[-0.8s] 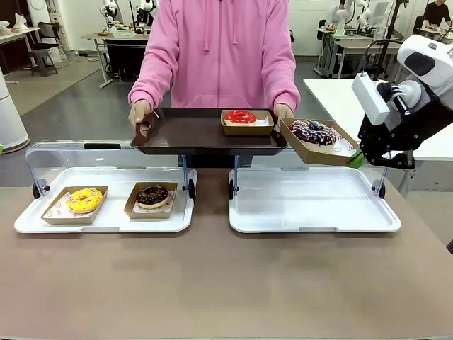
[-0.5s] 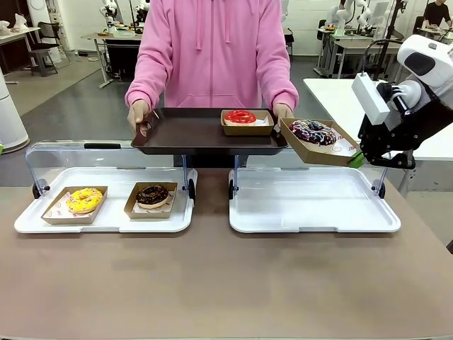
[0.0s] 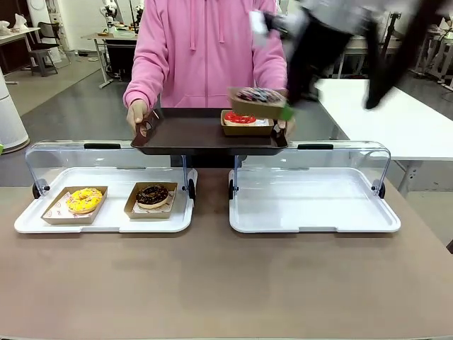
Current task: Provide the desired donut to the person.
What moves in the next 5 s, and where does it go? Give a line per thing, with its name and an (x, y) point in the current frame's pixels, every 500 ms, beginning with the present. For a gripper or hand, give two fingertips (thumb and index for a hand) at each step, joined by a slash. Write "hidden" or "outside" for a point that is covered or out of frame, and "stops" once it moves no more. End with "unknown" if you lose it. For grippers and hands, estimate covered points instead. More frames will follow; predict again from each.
boxed chocolate donut with white and pink drizzle: (259, 102) (207, 91) (180, 115) (182, 117) (185, 120) (187, 122) (187, 122) (188, 121) (195, 117) (201, 112) (221, 108)
boxed red glazed donut: (247, 122) (247, 122) (247, 122) (247, 122) (247, 122) (247, 122) (247, 122) (247, 121) (248, 115) (248, 110) (257, 103)
dark brown serving tray: (210, 131) (210, 131) (210, 131) (210, 131) (210, 131) (210, 131) (210, 131) (211, 130) (217, 125) (224, 120) (242, 113)
hand on the left: (138, 122)/(144, 133) (138, 122)/(144, 133) (138, 122)/(144, 133) (138, 122)/(144, 133) (139, 122)/(144, 133) (139, 122)/(144, 133) (139, 122)/(144, 133) (141, 121)/(146, 133) (153, 117)/(157, 129) (165, 114)/(168, 126) (194, 112)/(197, 124)
hand on the right: (282, 127)/(285, 135) (282, 127)/(285, 135) (282, 127)/(285, 135) (282, 127)/(285, 135) (282, 127)/(285, 135) (282, 127)/(285, 135) (282, 127)/(285, 135) (281, 126)/(285, 134) (280, 118)/(283, 126) (278, 110)/(282, 118) (284, 101)/(287, 108)
robot's right gripper: (285, 118)/(285, 119) (221, 101)/(221, 101) (194, 124)/(194, 125) (200, 127)/(200, 128) (199, 120)/(198, 134) (199, 117)/(198, 133) (200, 115)/(198, 134) (201, 114)/(199, 133) (200, 114)/(198, 133) (205, 108)/(203, 127) (288, 87)/(286, 108)

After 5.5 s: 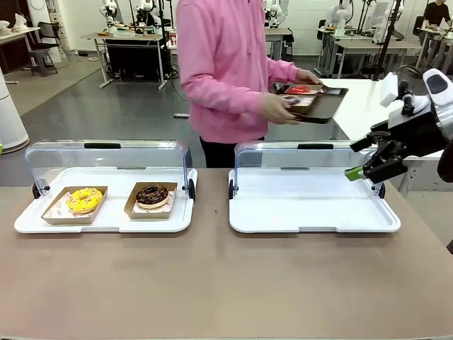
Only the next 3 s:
boxed chocolate donut with white and pink drizzle: (295, 103) (355, 108) hidden hidden (378, 128) stops
boxed red glazed donut: (302, 92) (338, 98) hidden hidden (362, 118) stops
dark brown serving tray: (309, 103) (355, 108) (382, 126) stops
hand on the left: (295, 117)/(299, 123) (373, 119)/(371, 125) (391, 120)/(391, 129) (348, 141)/(346, 151) (302, 156)/(298, 164) (271, 158)/(266, 167) (270, 159)/(265, 168)
hand on the right: (319, 83)/(321, 89) (338, 86)/(340, 91) outside outside outside outside outside
robot's right gripper: (351, 148)/(346, 174) (351, 146)/(345, 170) (357, 143)/(347, 164) (360, 136)/(346, 156) stops

